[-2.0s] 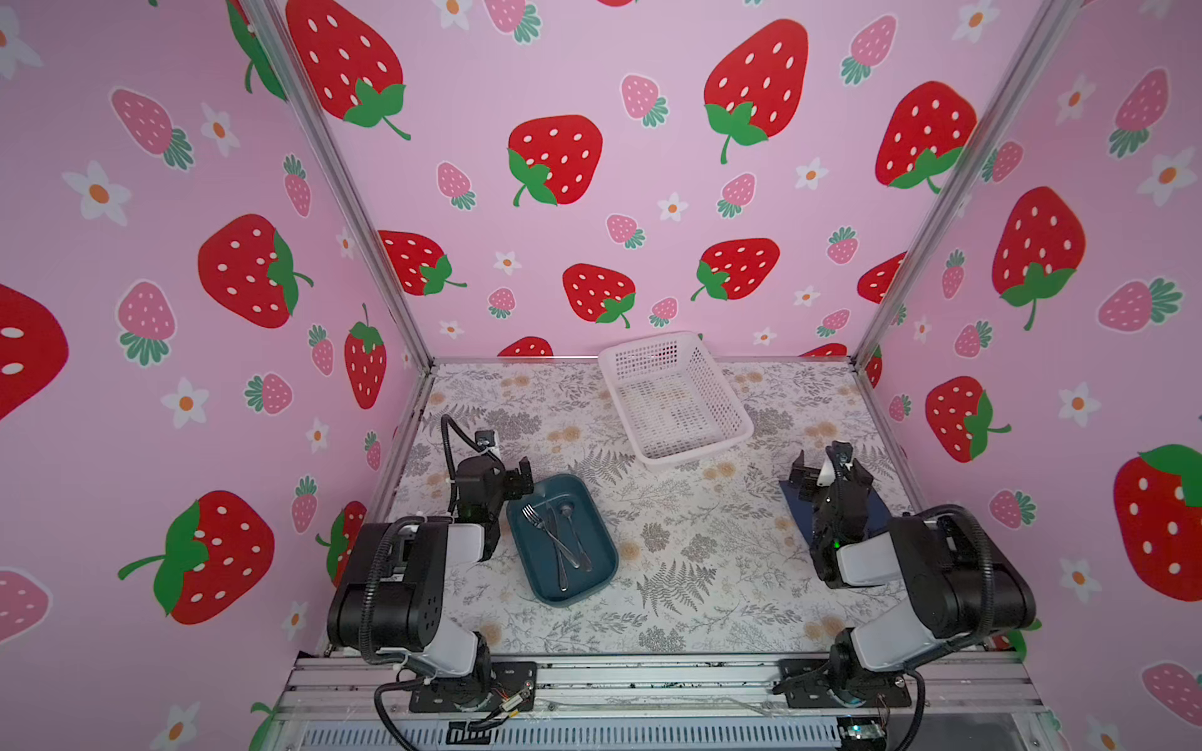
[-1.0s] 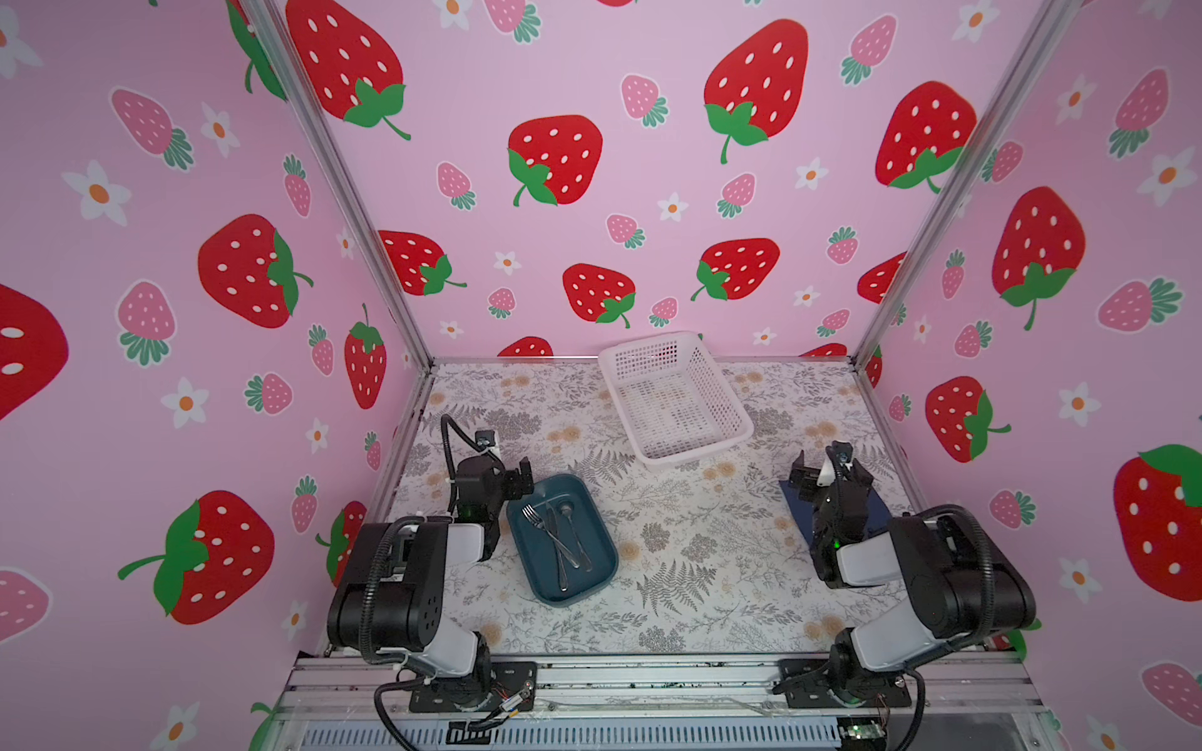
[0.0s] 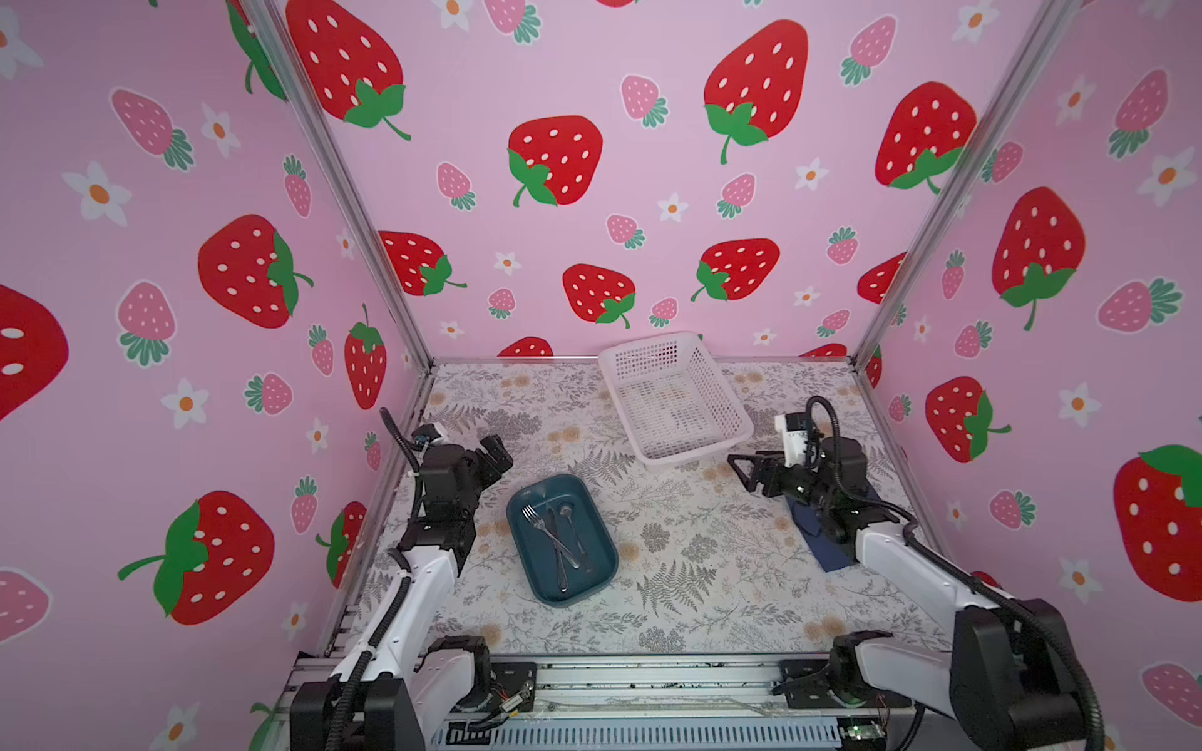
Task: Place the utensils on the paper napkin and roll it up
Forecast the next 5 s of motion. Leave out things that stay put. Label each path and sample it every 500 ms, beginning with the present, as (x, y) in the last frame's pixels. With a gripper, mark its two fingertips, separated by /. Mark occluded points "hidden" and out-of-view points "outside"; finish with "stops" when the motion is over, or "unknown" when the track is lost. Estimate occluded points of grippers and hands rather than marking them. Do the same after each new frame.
dark blue paper napkin: (836, 514) (836, 514) (836, 514) (836, 514) (836, 514) (834, 516) (789, 525) (714, 540) (697, 543) (681, 547) (677, 551)
robot's left gripper: (460, 463)/(497, 438) (472, 486)/(508, 458) (459, 474)/(500, 448) (496, 485)/(530, 463) (573, 495)/(608, 488) (605, 493)/(641, 492) (592, 476)/(630, 475) (593, 471)/(631, 469) (596, 467)/(634, 465) (596, 467)/(634, 465) (577, 477)/(616, 475)
robot's right gripper: (726, 458)/(749, 457) (621, 539)/(640, 535) (600, 540)/(616, 544) (575, 526)/(590, 529) (771, 489)/(783, 500) (806, 494)/(822, 507) (759, 503)/(775, 512) (674, 538)/(691, 543) (715, 524)/(731, 530) (699, 537)/(712, 545) (686, 540)/(701, 550)

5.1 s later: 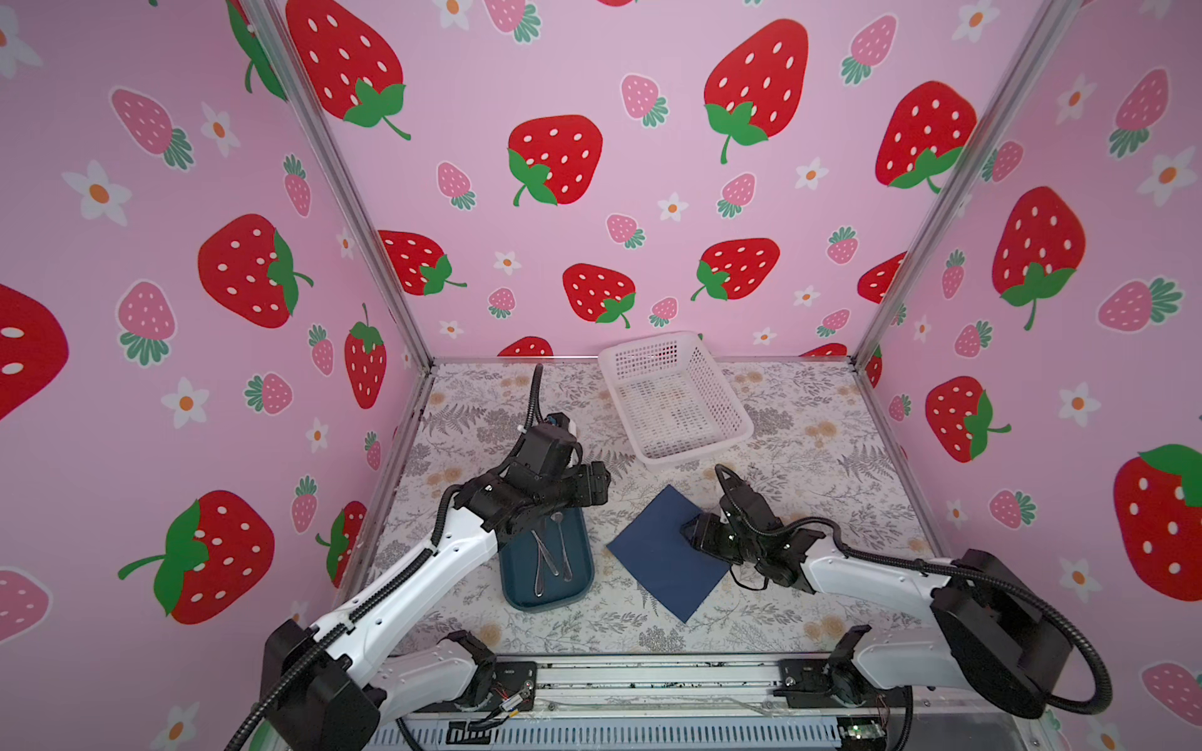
metal spoon: (562, 543) (562, 543) (562, 543) (562, 541) (562, 533) (562, 528) (562, 528) (560, 527) (557, 526) (558, 511) (561, 492)
robot's left gripper: (568, 480)/(608, 477) (540, 518)/(582, 510) (538, 547)/(573, 537) (553, 547)/(571, 541) (563, 519)/(572, 517) (554, 523)/(566, 521) (556, 513)/(564, 511) (557, 509)/(558, 509) (554, 510)/(554, 510) (546, 503)/(547, 503) (553, 477)/(554, 476)
robot's right gripper: (682, 526)/(697, 534) (644, 465)/(658, 468) (655, 481)/(669, 481) (658, 514)/(671, 512) (657, 505)/(672, 506) (654, 500)/(669, 500) (654, 499)/(669, 499) (655, 497)/(670, 497) (655, 488)/(671, 488) (651, 479)/(665, 479) (619, 489)/(628, 486)

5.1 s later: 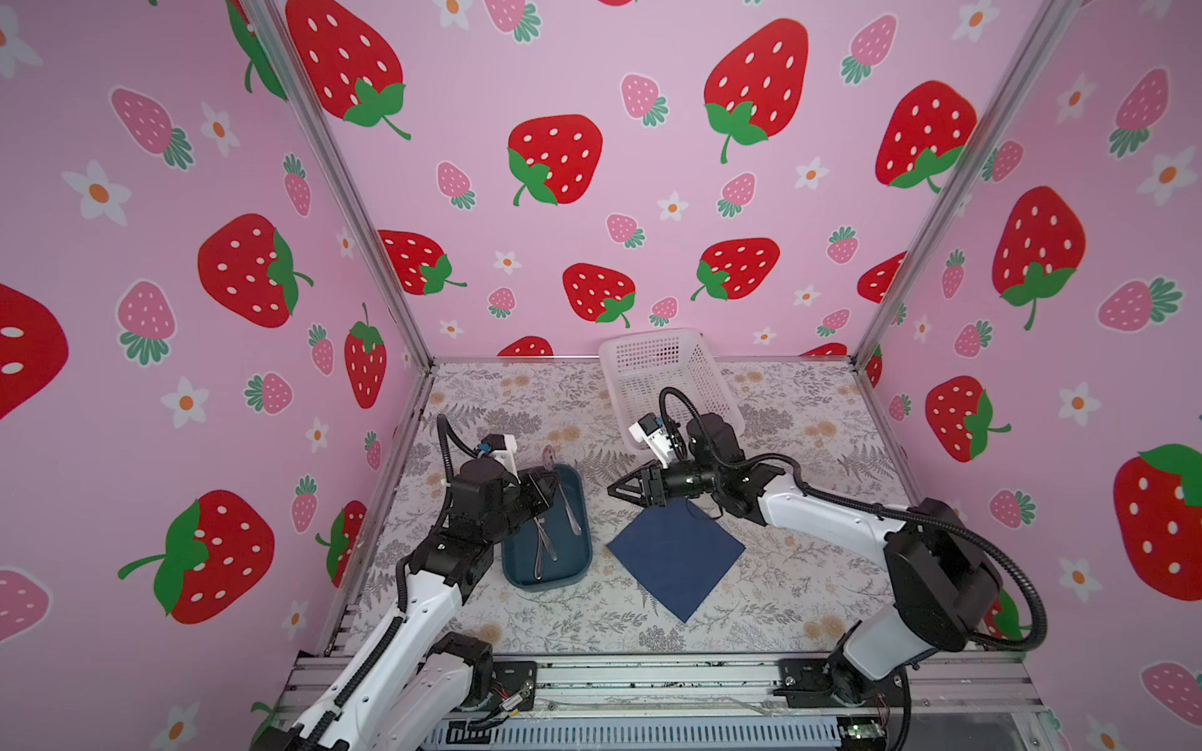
metal spoon: (562, 488) (570, 483) (576, 483) (579, 484) (585, 484) (589, 486) (588, 485) (586, 486) (585, 487) (586, 485) (609, 487)
robot's left gripper: (557, 475)/(557, 475) (569, 471)/(569, 471) (574, 469)/(574, 469) (573, 470)/(574, 469) (574, 478)/(582, 471) (582, 469)/(585, 467) (576, 467)/(576, 466) (564, 467)/(564, 467) (561, 478)/(561, 478) (562, 474)/(562, 474) (558, 482)/(570, 461)
robot's right gripper: (607, 492)/(616, 487) (580, 494)/(584, 491) (570, 497)/(571, 496) (571, 495)/(572, 495) (578, 494)/(578, 494) (583, 495)/(583, 495) (580, 489)/(581, 489) (585, 486)/(594, 480) (604, 510)/(612, 488) (597, 495)/(600, 486) (606, 482)/(606, 482)

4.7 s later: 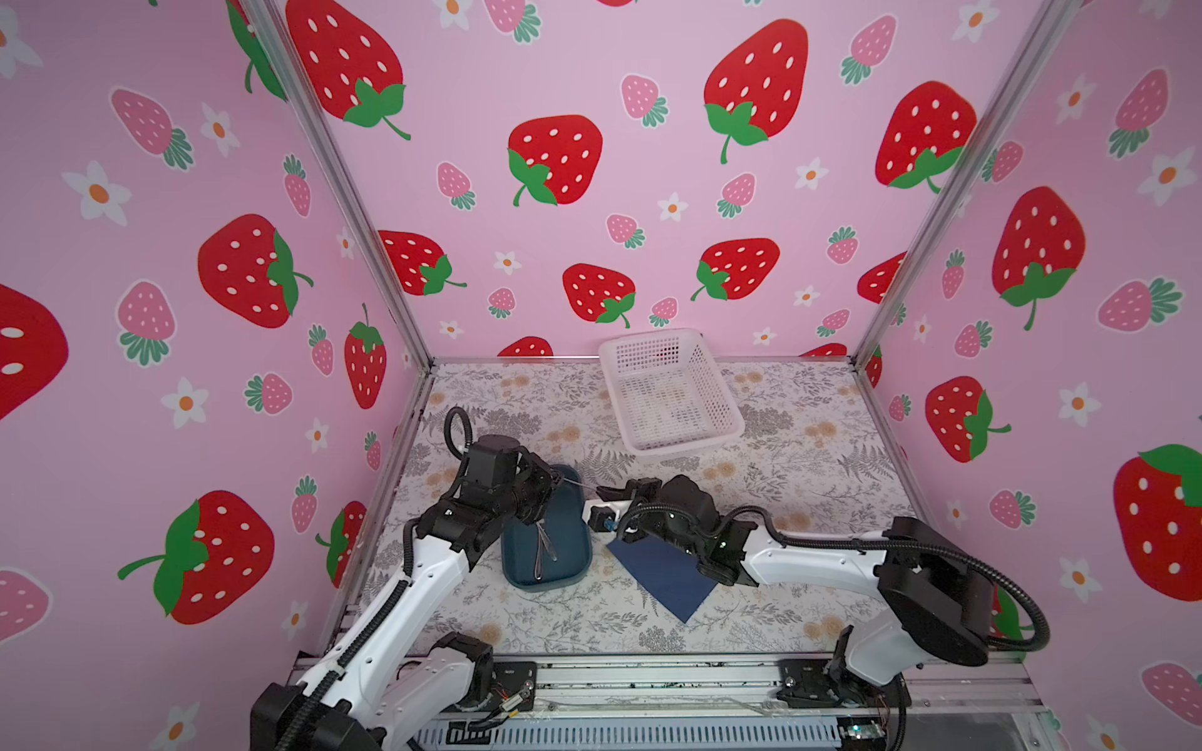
metal spoon: (586, 484) (627, 490) (677, 499) (690, 522) (686, 525) stops
robot's left gripper: (561, 475)/(561, 475) (559, 481)/(576, 457) (557, 485)/(578, 466) (557, 499)/(579, 482) (556, 503)/(581, 488) (545, 511)/(572, 496) stops
robot's right gripper: (599, 488)/(599, 488) (632, 469)/(632, 468) (692, 522)/(692, 522) (702, 535)/(702, 535) (694, 546)/(701, 555) (685, 519)/(698, 523) (686, 520)/(695, 521) (679, 521)/(685, 521) stops

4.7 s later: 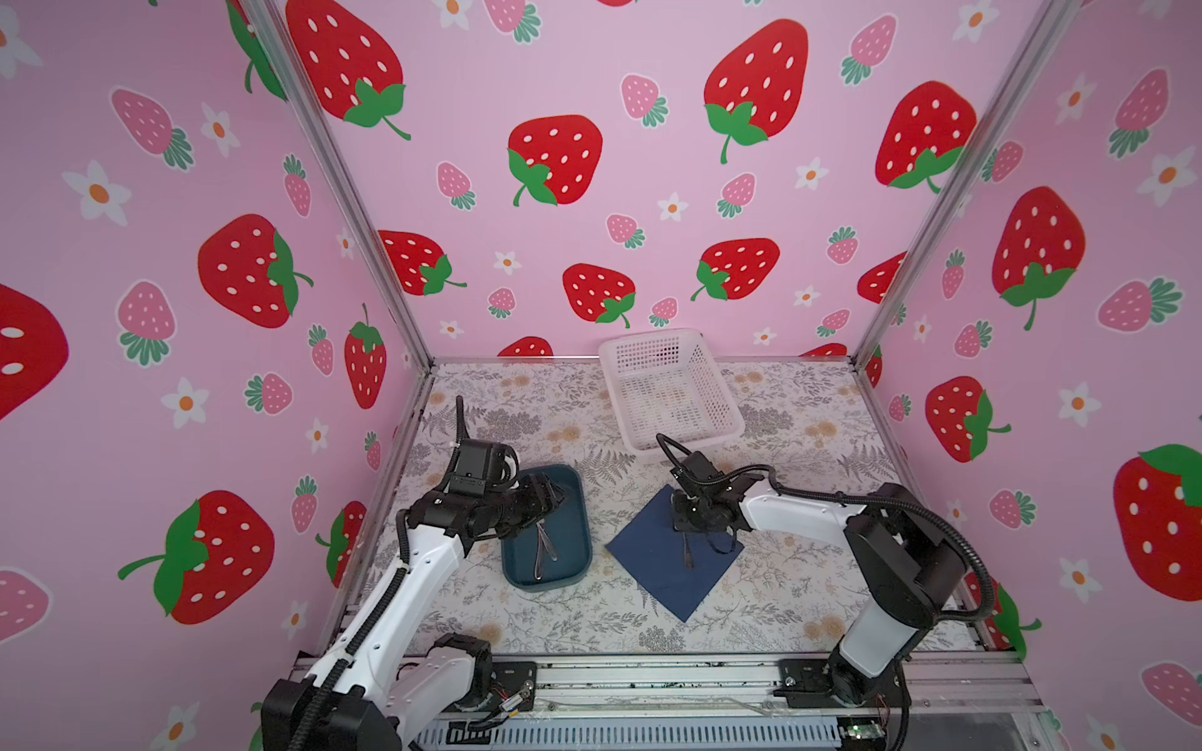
robot's left gripper: (539, 512)/(565, 495) (541, 510)/(566, 492) (540, 509)/(564, 490) (541, 507)/(565, 488) (540, 509)/(561, 493) (535, 521)/(547, 514) (529, 527)/(540, 522) stops
robot's right gripper: (681, 518)/(683, 519) (685, 522)/(687, 522) (681, 520)/(686, 521) (682, 518)/(686, 518) (680, 507)/(688, 508) (650, 483)/(664, 483) (591, 507)/(608, 497) (577, 515)/(598, 503) (573, 522)/(596, 511) (580, 519)/(604, 508) (588, 516)/(614, 505)

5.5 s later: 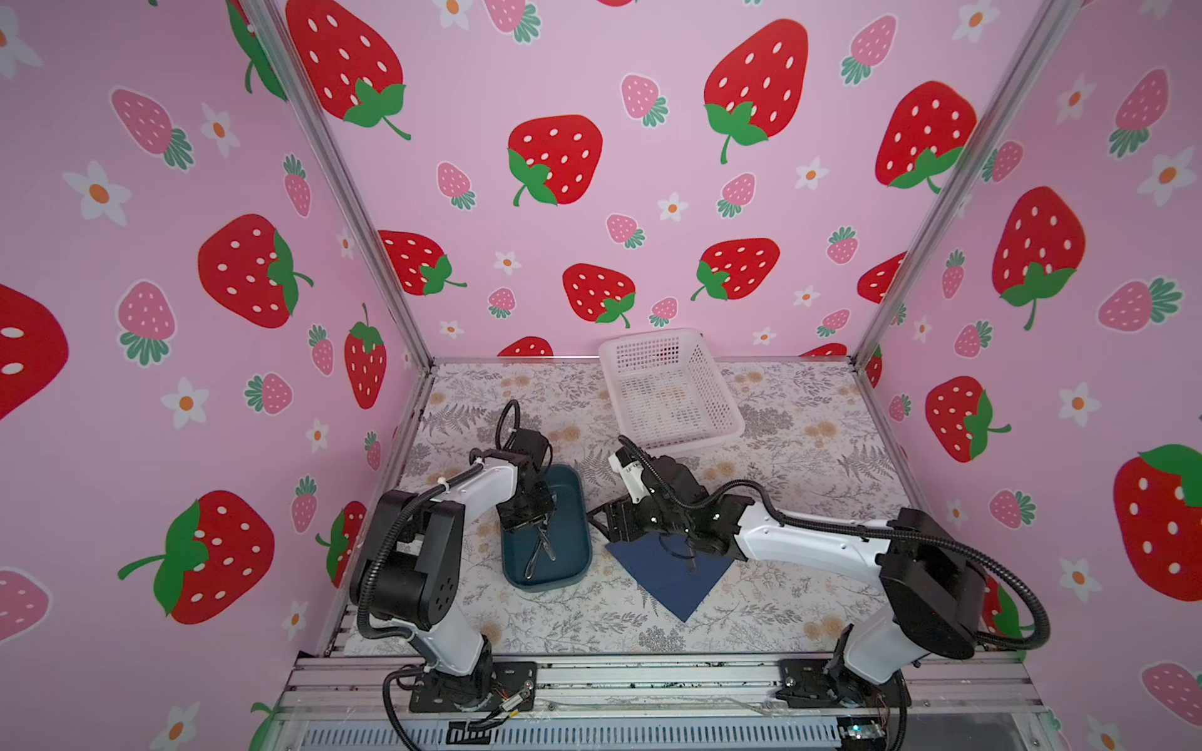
metal fork: (539, 528) (537, 537) (537, 537) (538, 532) (552, 516) (616, 524) (656, 536) (671, 536) stops
robot's left gripper: (534, 522)/(537, 521) (532, 531)/(537, 529) (534, 533)/(538, 531) (534, 530)/(535, 529) (547, 494)/(548, 494) (620, 510)/(621, 510) (660, 528)/(660, 528) (673, 528)/(674, 528) stops
robot's right gripper: (587, 517)/(612, 507) (588, 517)/(613, 508) (594, 520)/(619, 512) (611, 505)/(638, 500) (648, 492)/(677, 495) (693, 498)/(721, 509) (699, 512)/(727, 523) (700, 527)/(728, 536) stops

